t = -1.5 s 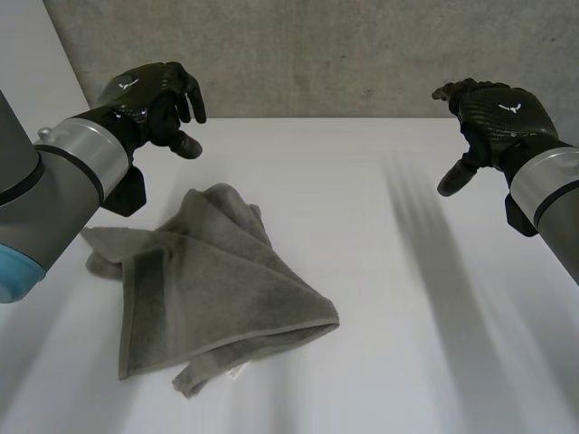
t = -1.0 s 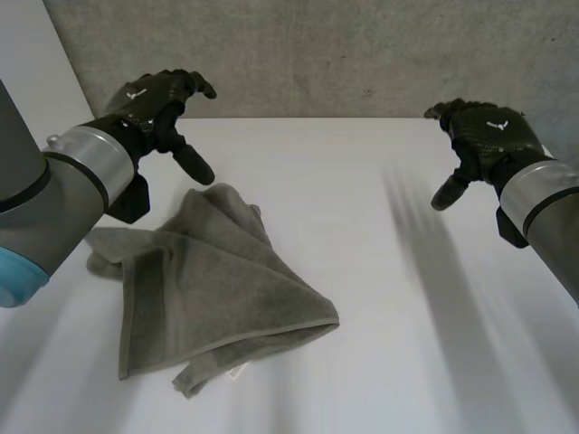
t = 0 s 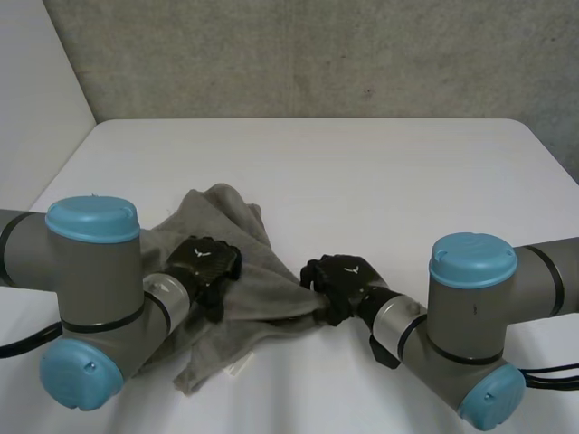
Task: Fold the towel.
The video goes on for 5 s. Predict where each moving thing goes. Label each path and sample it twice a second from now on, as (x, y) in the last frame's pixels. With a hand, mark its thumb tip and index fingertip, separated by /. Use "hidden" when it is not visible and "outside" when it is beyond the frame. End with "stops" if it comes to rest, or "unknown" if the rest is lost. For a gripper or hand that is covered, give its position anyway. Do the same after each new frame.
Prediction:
grey towel: (210, 286) (251, 270) (293, 255) (324, 244) (313, 252) (309, 255) stops
left hand: (215, 317)/(236, 276) (218, 302)/(238, 264) (221, 286)/(241, 252) (218, 281)/(240, 245) (193, 320)/(228, 258) (157, 345)/(191, 269) (163, 329)/(187, 257) (165, 328)/(187, 256) (165, 326)/(187, 254) stops
right hand: (329, 319)/(306, 285) (337, 317)/(305, 277) (345, 314)/(304, 269) (363, 308)/(316, 255) (416, 288)/(379, 221) (490, 270)/(449, 204) (491, 272)/(455, 224) (489, 283)/(456, 241) (493, 276)/(463, 243) (495, 272)/(468, 241) (494, 269)/(467, 242)

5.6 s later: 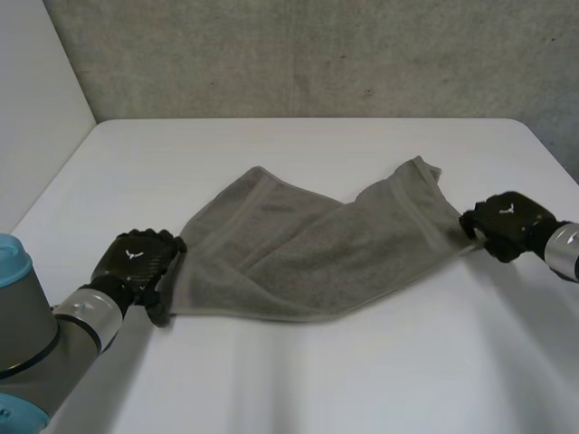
grey towel: (308, 252) (306, 253) (307, 254) (306, 251) (307, 253) (308, 253) (307, 252) (306, 248) (305, 244) (303, 239) (308, 225)
left hand: (161, 323)/(184, 250) (160, 317)/(182, 244) (159, 314)/(180, 241) (159, 314)/(180, 241) (166, 323)/(189, 249) (171, 312)/(194, 241) (163, 295)/(181, 236) (146, 285)/(171, 238) (141, 286)/(163, 240) (139, 289)/(155, 242) (115, 238)/(129, 199)
right hand: (489, 250)/(471, 236) (480, 239)/(463, 225) (473, 258)/(455, 233) (473, 246)/(460, 231) (470, 248)/(461, 236) (468, 252)/(459, 241) (467, 253)/(458, 243) (465, 256)/(456, 245) (464, 258)/(455, 246) (462, 258)/(453, 247) (488, 209)/(477, 195)

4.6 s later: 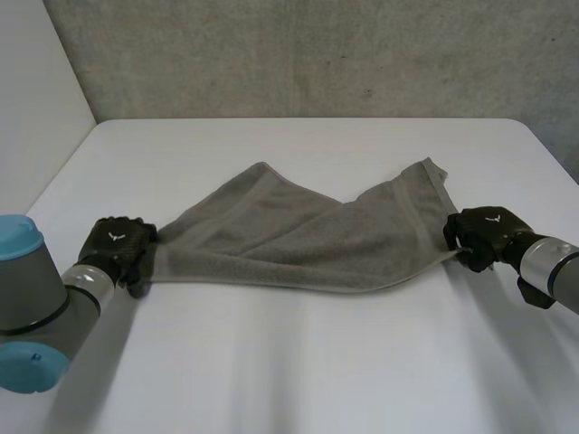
grey towel: (303, 238) (309, 221) (315, 205) (321, 188) (306, 160) (299, 107) (295, 206) (302, 214) (299, 234) (295, 242) (296, 238)
left hand: (138, 290)/(154, 242) (109, 225)/(123, 188) (79, 160)/(93, 133) (50, 95)/(62, 79) (104, 73)/(111, 61) (104, 103)/(112, 92) (120, 234)/(127, 221) (96, 198)/(106, 186) (101, 203)/(113, 189) (122, 215)/(131, 190) (133, 211)/(139, 167)
right hand: (461, 259)/(452, 247) (495, 197)/(483, 183) (529, 136)/(514, 118) (563, 74)/(545, 54) (461, 94)/(447, 77) (469, 103)/(458, 84) (477, 203)/(465, 190) (514, 179)/(501, 166) (496, 193)/(479, 178) (465, 207)/(444, 179) (460, 197)/(434, 150)

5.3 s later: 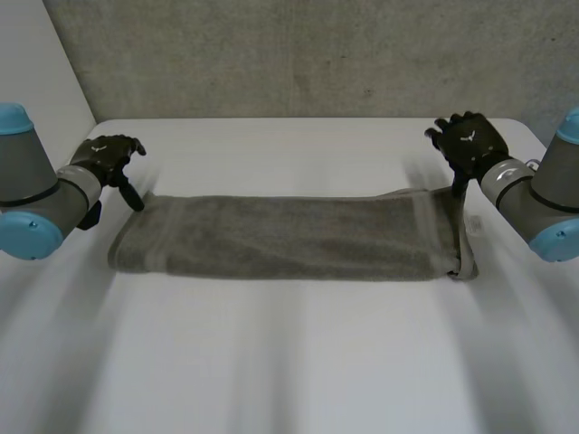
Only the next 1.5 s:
grey towel: (297, 236) (297, 236) (300, 236) (314, 237)
left hand: (139, 208)/(143, 153) (136, 236)/(145, 175) (142, 281)/(161, 218) (141, 278)/(159, 214)
right hand: (457, 192)/(428, 133) (460, 190)/(439, 119) (463, 271)/(438, 231) (489, 247)/(475, 227)

